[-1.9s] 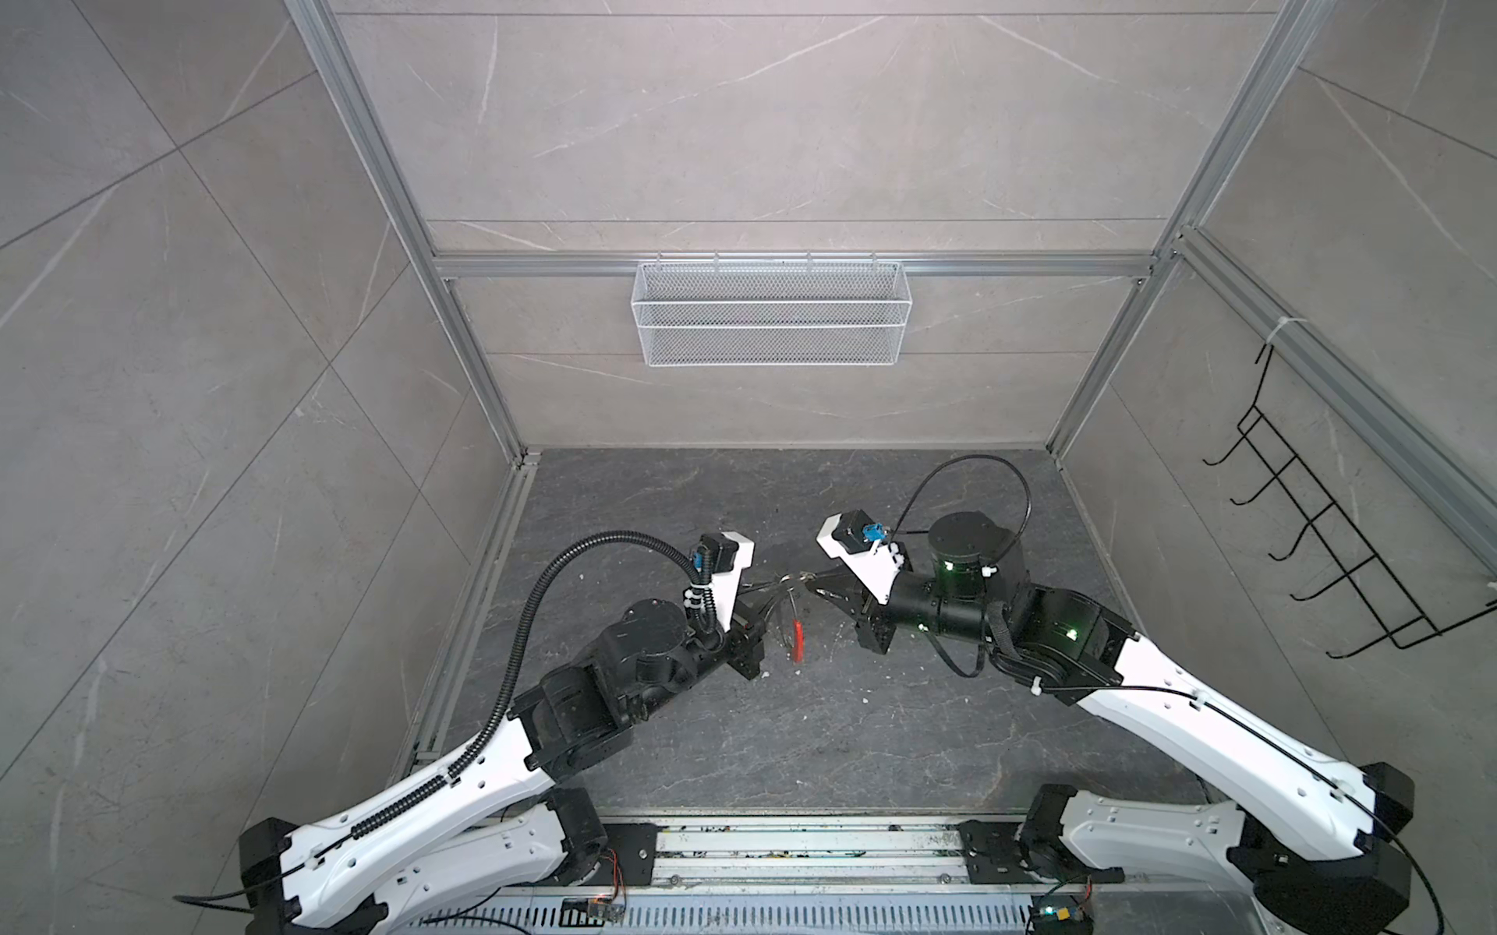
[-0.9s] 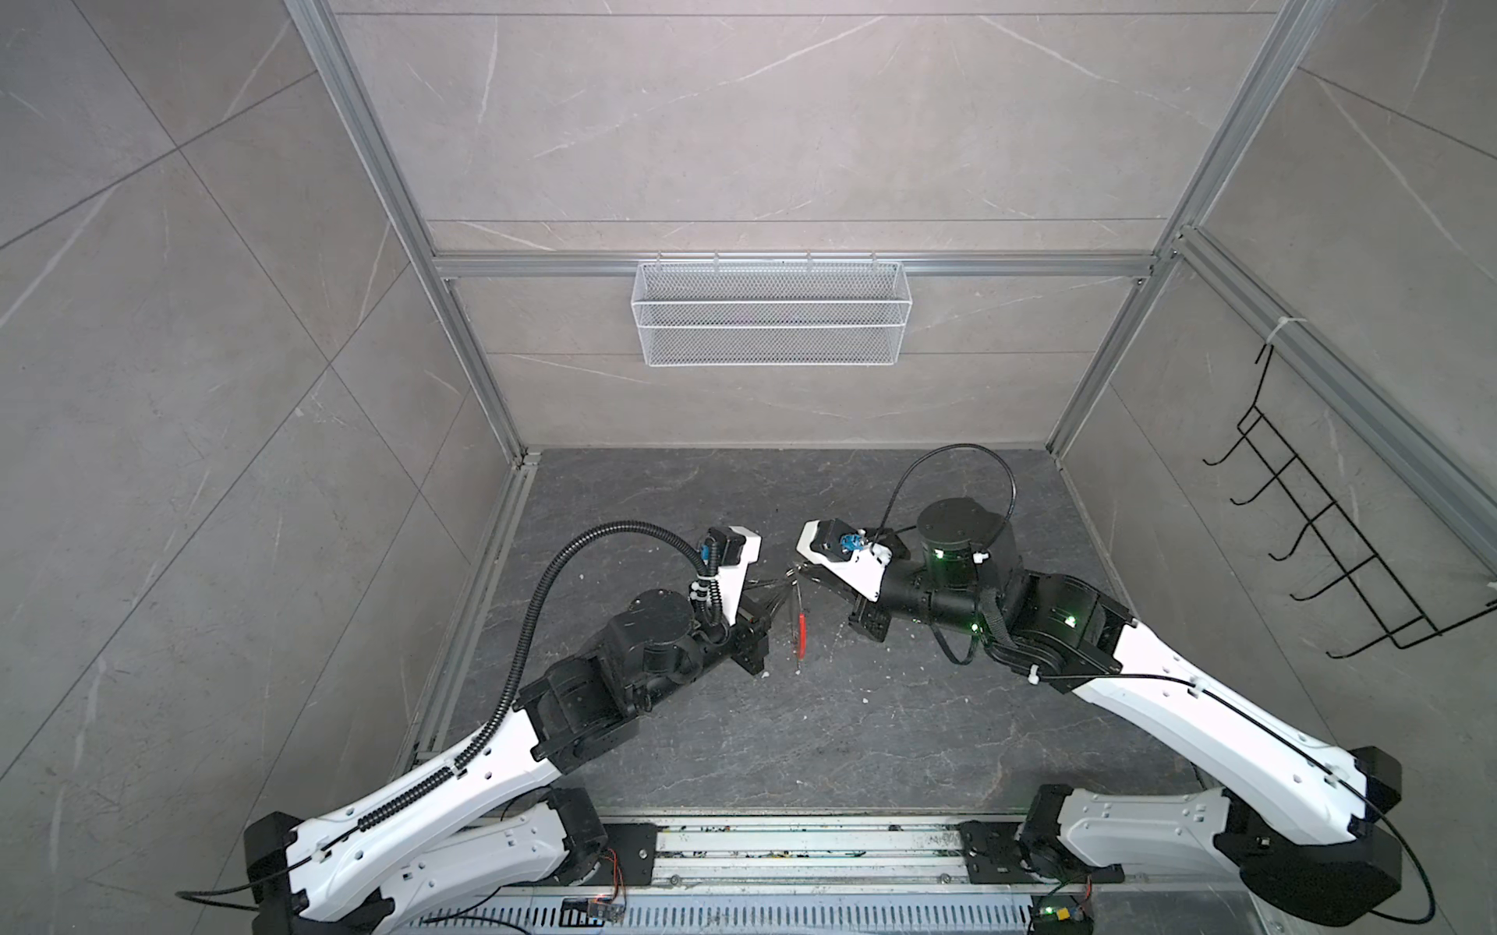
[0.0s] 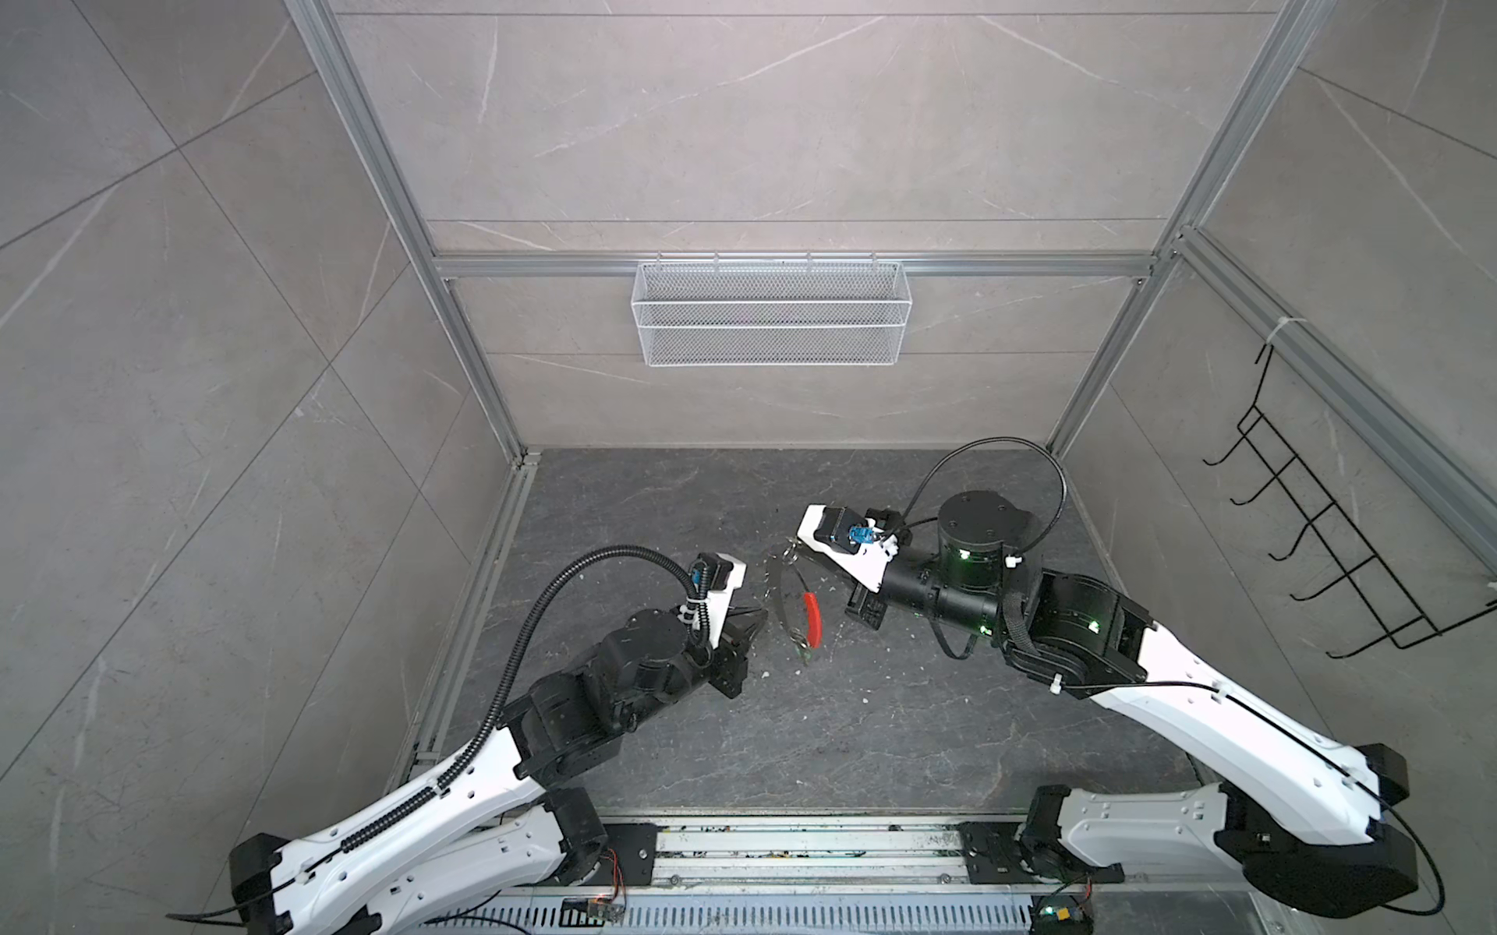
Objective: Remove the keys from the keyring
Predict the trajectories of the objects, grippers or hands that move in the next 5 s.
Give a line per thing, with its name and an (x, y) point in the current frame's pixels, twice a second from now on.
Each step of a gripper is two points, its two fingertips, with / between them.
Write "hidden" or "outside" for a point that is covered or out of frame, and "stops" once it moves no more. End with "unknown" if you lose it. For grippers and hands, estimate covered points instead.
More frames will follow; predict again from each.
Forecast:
metal keyring with red sleeve: (795, 605) (792, 613) (791, 617) (793, 624) (793, 626) (787, 625) (782, 621) (783, 626) (787, 641) (787, 653) (795, 660)
robot's left gripper: (760, 611)/(765, 614) (742, 605)/(763, 622) (748, 599)/(770, 623) (763, 595)/(784, 621) (772, 586)/(788, 610) (771, 578)/(787, 599) (775, 584)/(781, 592) (777, 587)/(778, 589) (780, 598)/(781, 600) (784, 618)/(785, 620) (789, 626)/(790, 627)
robot's right gripper: (796, 545)/(796, 544) (795, 556)/(795, 555) (790, 565)/(790, 564) (786, 572)/(787, 571) (785, 575)/(785, 574) (783, 578)/(783, 577) (782, 580)/(783, 579) (783, 578)/(784, 578) (798, 585)/(798, 584) (803, 597)/(804, 597) (802, 602)/(802, 601)

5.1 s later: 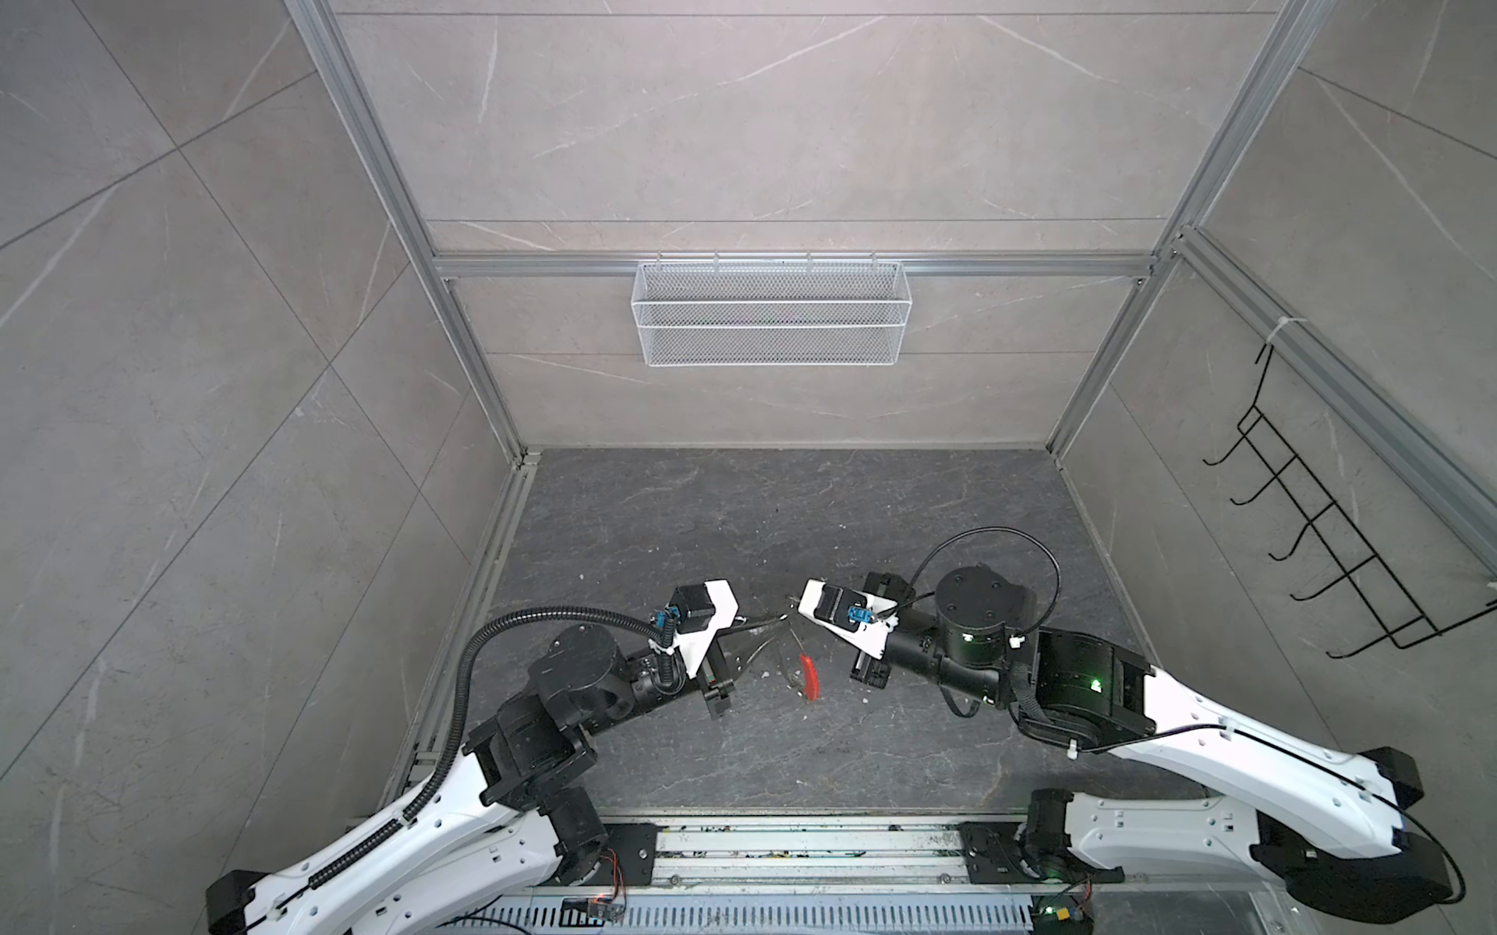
robot's left gripper: (789, 625)/(789, 627) (787, 619)/(788, 620) (784, 615)/(784, 616) (787, 620)/(789, 622) (790, 625)/(791, 626) (790, 628)/(790, 629) (791, 630)/(792, 632) (789, 631)/(790, 633) (784, 621)/(796, 643) (779, 615)/(793, 637) (807, 641)/(814, 655)
robot's right gripper: (801, 602)/(802, 601) (792, 605)/(792, 604) (786, 614)/(786, 614) (810, 616)/(820, 596) (820, 605)/(829, 580) (798, 637)/(801, 612) (792, 639)/(792, 622) (792, 629)/(792, 629) (791, 632)/(791, 632) (806, 631)/(806, 631) (823, 641)/(823, 641)

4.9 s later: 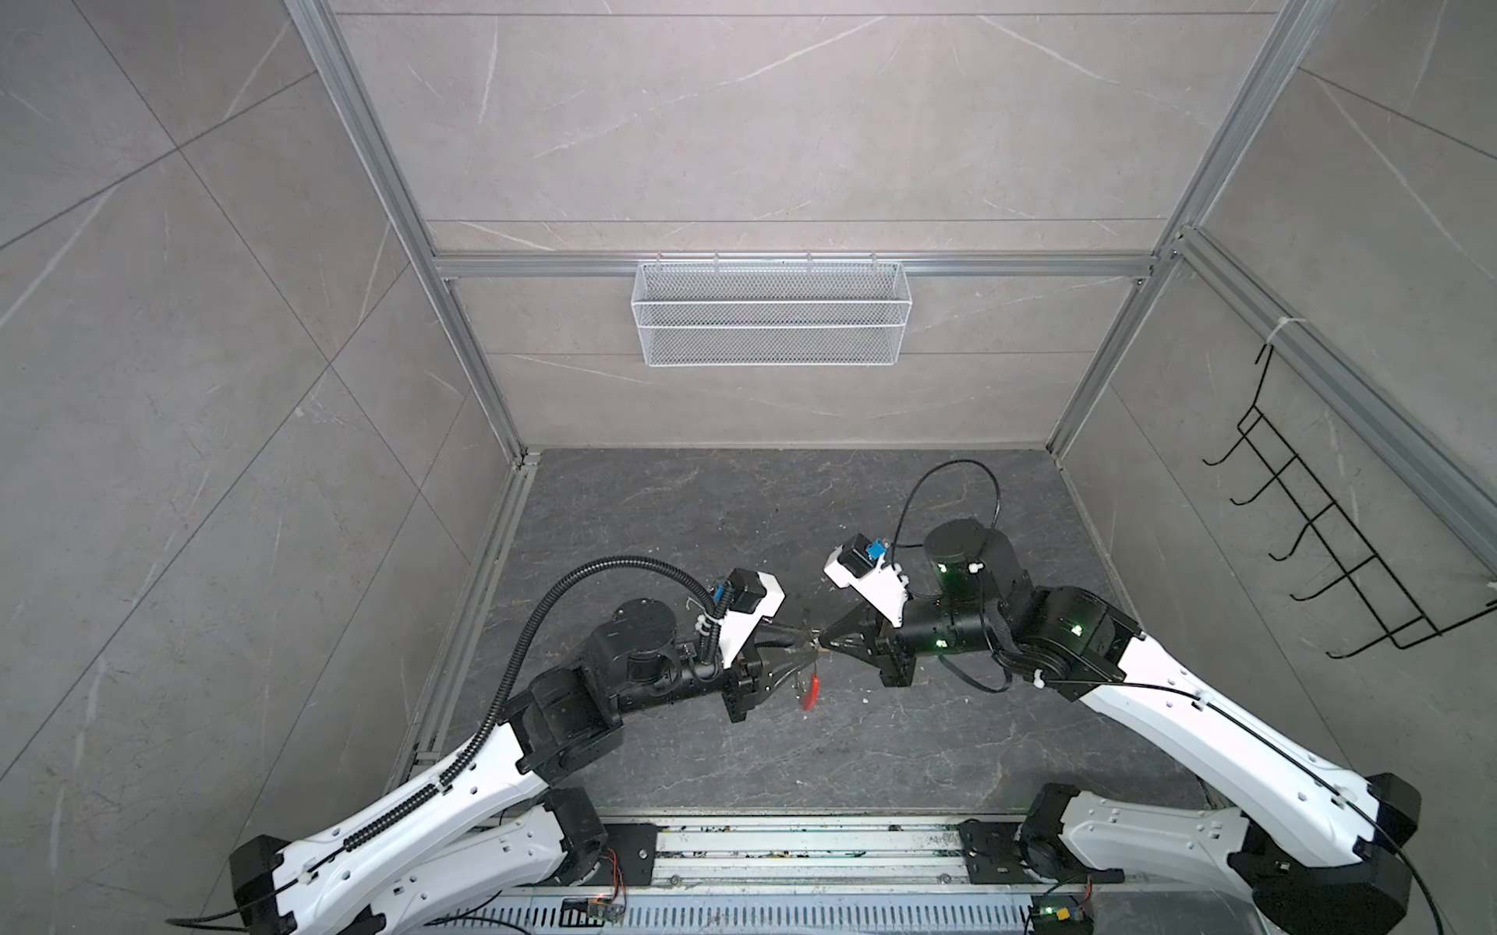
small yellow key: (816, 652) (818, 654) (819, 656) (822, 657) (814, 652) (807, 654) (809, 659) (808, 659) (811, 665) (822, 669) (831, 678)

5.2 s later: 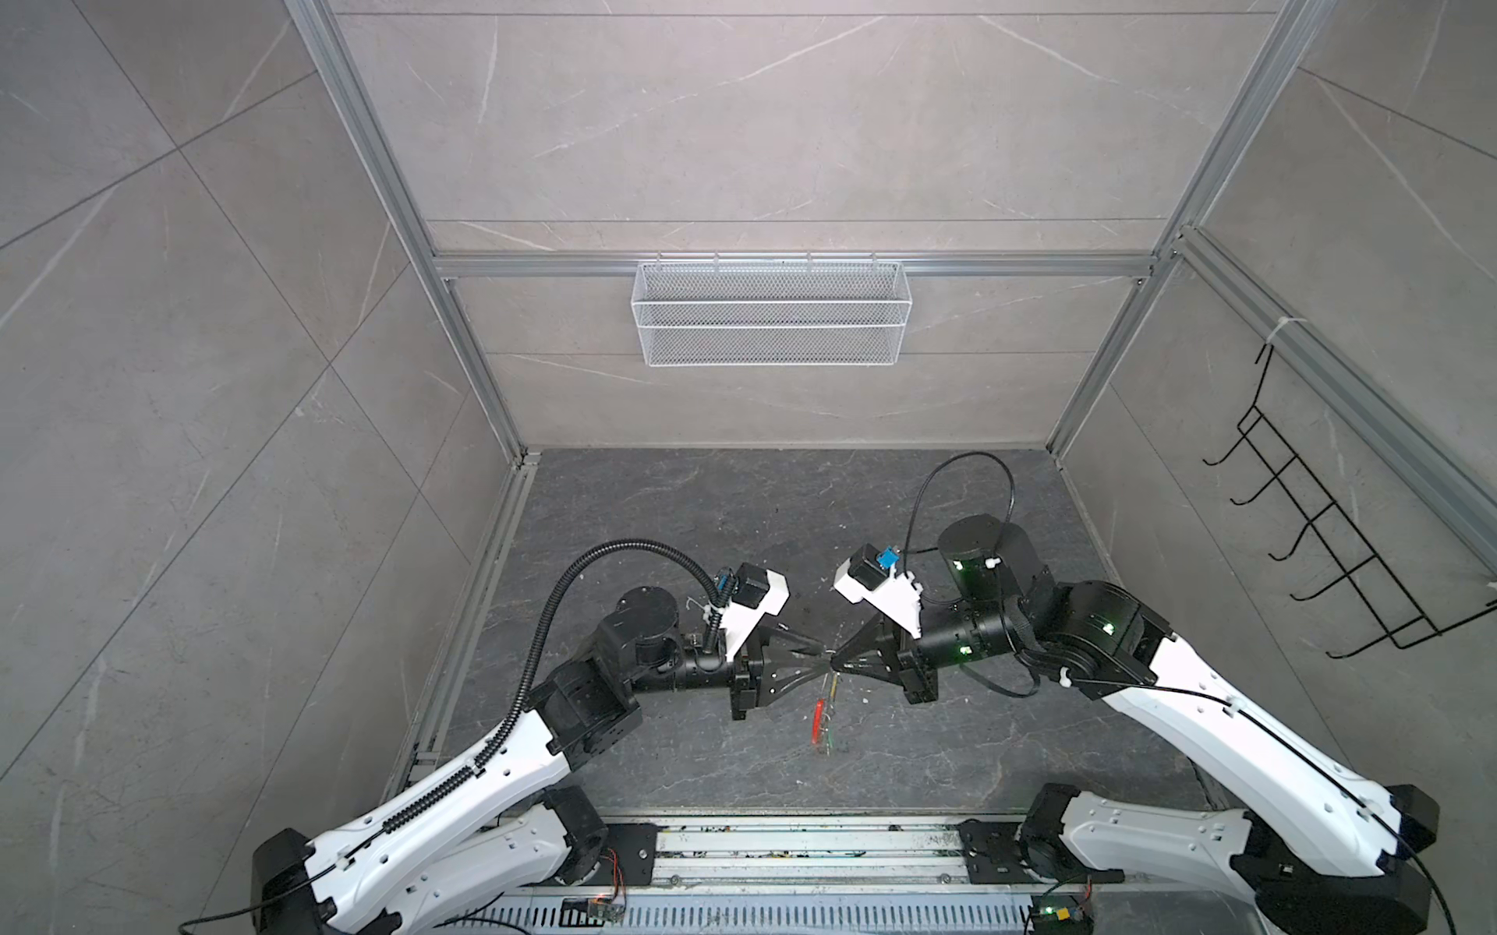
metal keyring with red sleeve: (823, 711) (830, 713) (816, 676) (816, 685) (810, 685) (811, 689) (805, 696) (829, 710) (834, 709) (817, 701) (812, 688)
small yellow key: (833, 685) (833, 685) (812, 662) (810, 653) (811, 656) (813, 662) (818, 670) (836, 685) (837, 685) (826, 676) (808, 663)
robot's left gripper: (823, 650)/(828, 668) (827, 661)/(827, 663) (812, 642)/(812, 643) (808, 633)/(809, 635) (807, 637)/(807, 639) (808, 640)/(808, 642) (805, 636)/(812, 662) (826, 650)/(829, 662) (830, 663)/(832, 676) (826, 659)/(826, 661) (805, 645)/(806, 646)
robot's right gripper: (833, 663)/(833, 663) (833, 664)/(833, 664) (832, 656)/(837, 634) (819, 646)/(822, 627) (829, 650)/(832, 626) (812, 643)/(812, 637) (823, 645)/(823, 645) (835, 666)/(835, 666) (836, 662)/(836, 662) (830, 659)/(834, 645) (820, 663)/(825, 635)

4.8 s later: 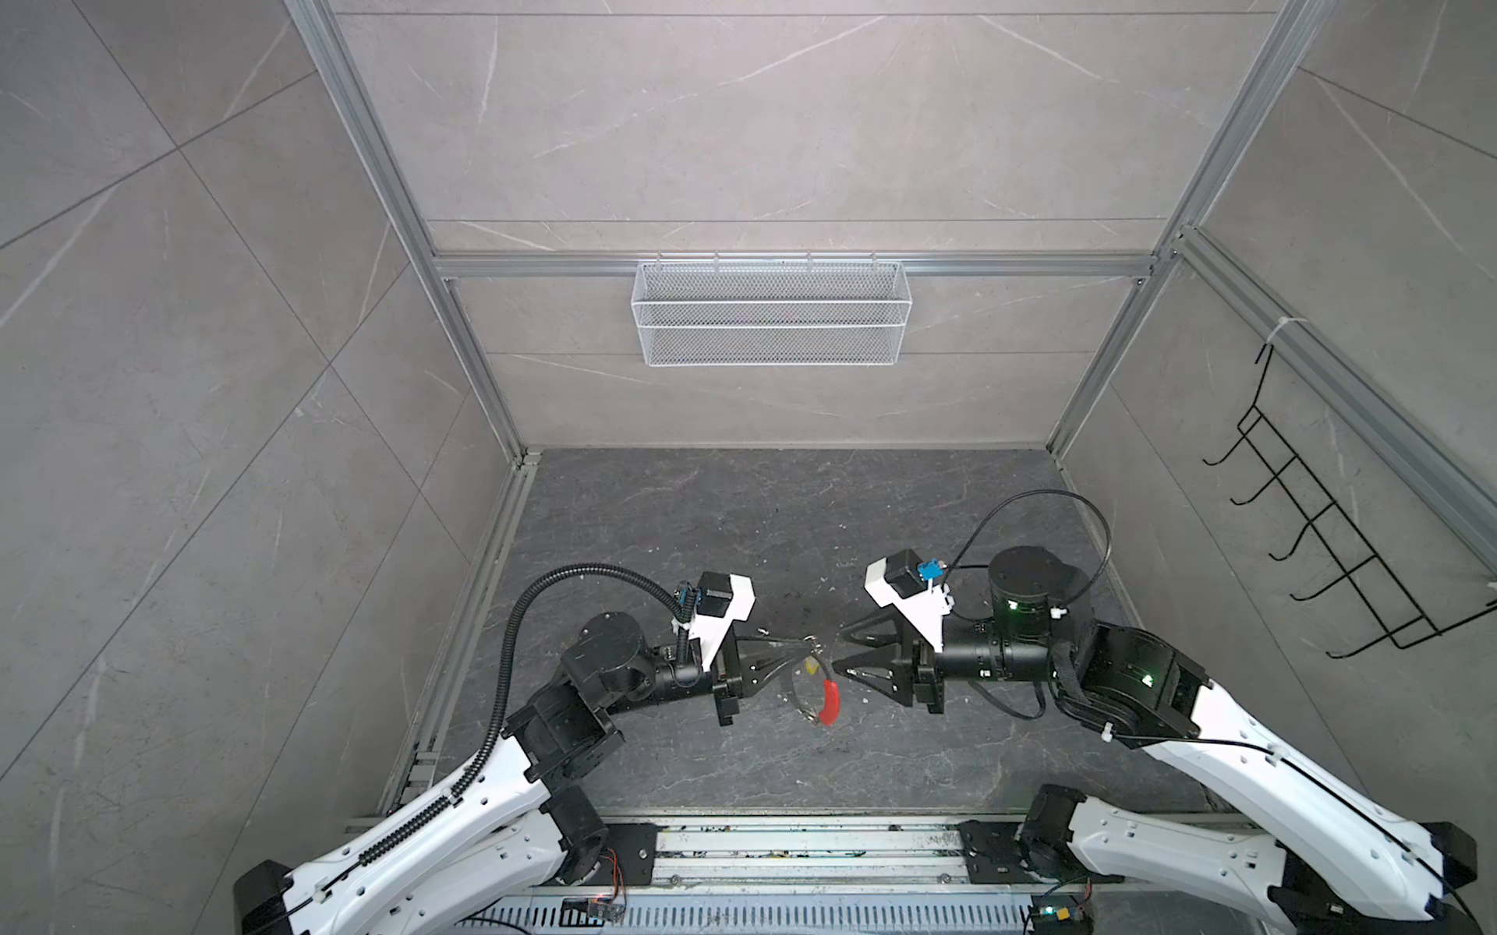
metal keyring with red sleeve: (814, 687) (809, 690) (815, 686) (786, 687) (777, 687) (792, 693) (798, 698) (812, 704) stops
small yellow key: (809, 664) (807, 662) (805, 650) (792, 655) (784, 661) (796, 666) (801, 672) (800, 676) (816, 682) (828, 688) (832, 688)
robot's left gripper: (808, 647)/(809, 649) (805, 646)/(805, 648) (799, 642)/(800, 643) (794, 637)/(794, 639) (791, 638)/(792, 639) (793, 650)/(794, 652) (794, 654)/(794, 655) (793, 654)/(793, 655) (786, 637)/(795, 664) (820, 659)/(823, 673) (824, 670)/(825, 675)
robot's right gripper: (833, 666)/(838, 636) (813, 661)/(817, 634) (798, 667)/(802, 643) (794, 662)/(794, 661) (781, 664)/(782, 663) (818, 670)/(826, 635) (801, 666)/(802, 641) (797, 657)/(798, 652) (809, 660)/(809, 660) (828, 668)/(828, 668) (829, 667)/(829, 667)

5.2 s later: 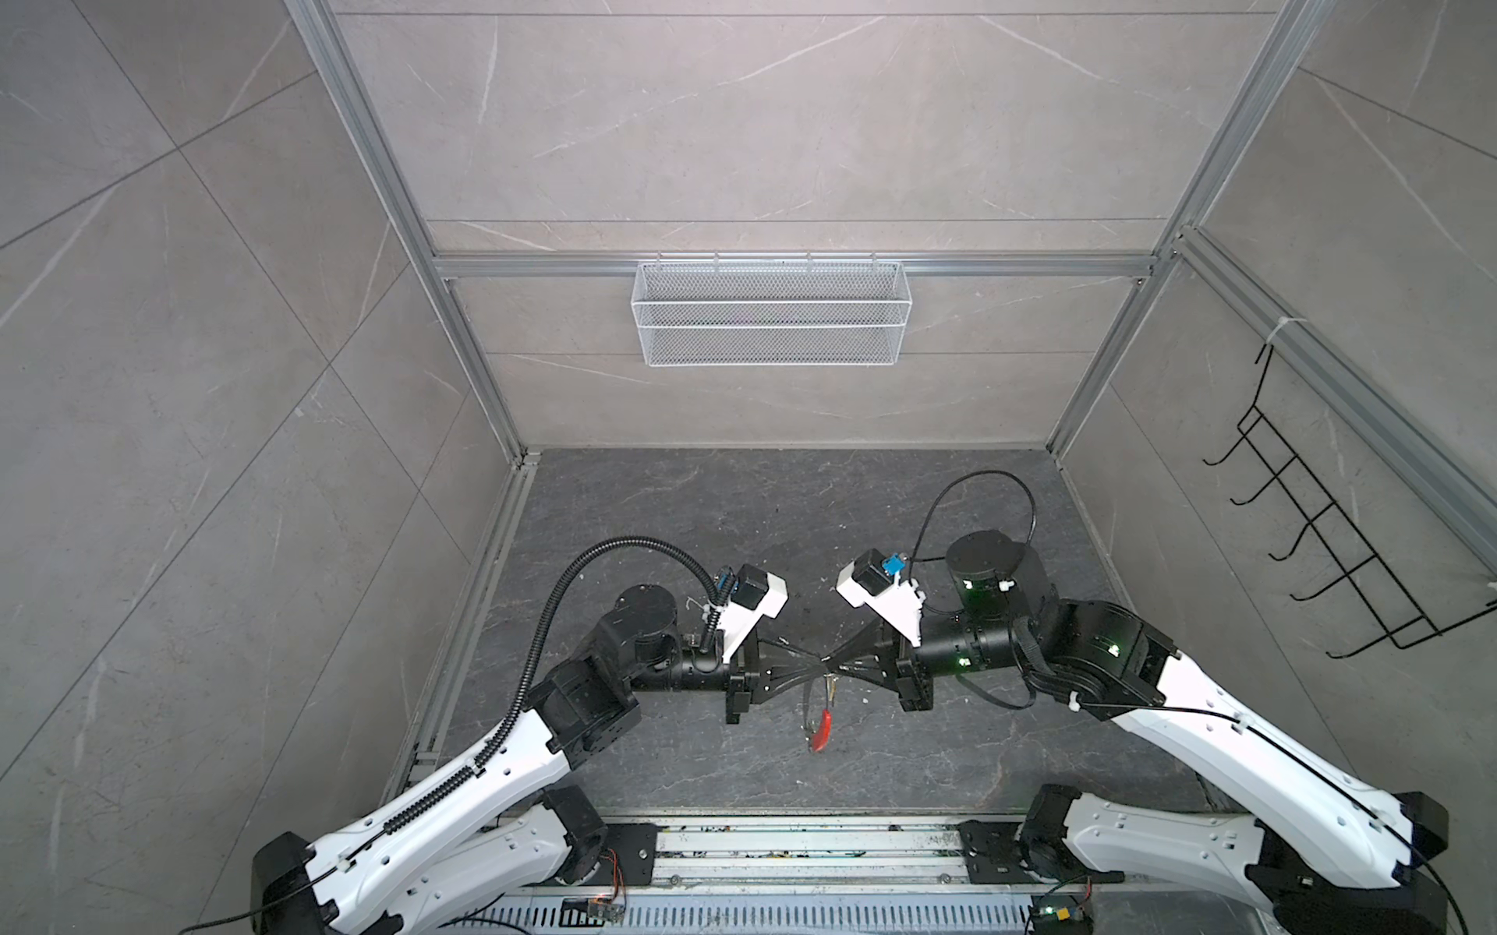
metal keyring with red sleeve: (819, 713) (796, 682) (790, 675) (787, 672) (784, 669) (790, 667) (777, 673) (780, 674) (795, 671) stops
small yellow key: (833, 687) (812, 658) (805, 649) (799, 643) (794, 637) (793, 634) (787, 640) stops
robot's left gripper: (823, 669)/(824, 670) (799, 642)/(799, 644) (790, 628)/(790, 630) stops
robot's right gripper: (828, 665)/(828, 664) (833, 641)/(842, 613) (809, 657)/(815, 628) (793, 652)/(800, 633) (790, 648)/(799, 624) (792, 638)/(795, 630) (787, 639)/(787, 638) (781, 648)/(782, 645) (822, 628)/(834, 598) (796, 646)/(799, 622) (792, 634)/(793, 630)

